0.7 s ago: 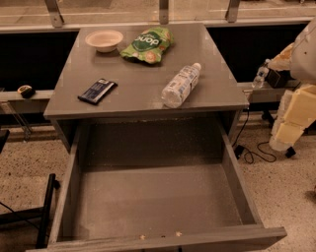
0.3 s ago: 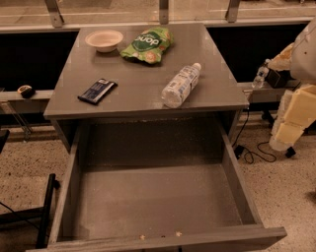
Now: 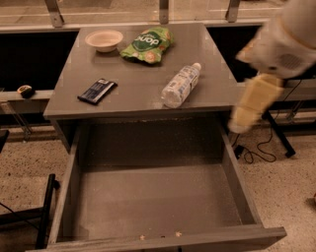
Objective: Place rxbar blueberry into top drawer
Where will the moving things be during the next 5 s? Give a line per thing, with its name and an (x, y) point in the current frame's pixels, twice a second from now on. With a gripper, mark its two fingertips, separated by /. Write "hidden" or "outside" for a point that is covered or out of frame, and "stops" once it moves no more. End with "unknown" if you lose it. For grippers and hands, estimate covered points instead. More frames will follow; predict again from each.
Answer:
dark blue rxbar snack bar: (98, 92) (98, 92) (98, 92) (98, 92) (98, 92) (98, 92) (100, 89) (103, 86) (105, 83) (109, 79) (113, 91)
robot gripper with yellow fingers: (236, 128)/(238, 57) (151, 107)/(161, 50) (121, 99)/(134, 48) (109, 92)/(124, 47) (98, 92)/(116, 52) (91, 97)/(109, 58) (91, 97)/(103, 69) (92, 93)/(98, 81) (97, 83)/(98, 76) (102, 71)/(100, 67) (104, 83)/(104, 77)

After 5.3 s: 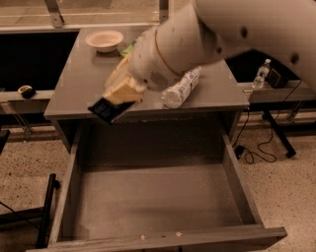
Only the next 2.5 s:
dark blue rxbar snack bar: (114, 105) (131, 133) (134, 157) (135, 169) (137, 181) (137, 188)
robot gripper with yellow fingers: (106, 97)/(106, 90) (122, 125)/(124, 117) (130, 150)/(132, 142) (132, 162)/(134, 154) (134, 174)/(136, 167) (135, 182)/(137, 175)

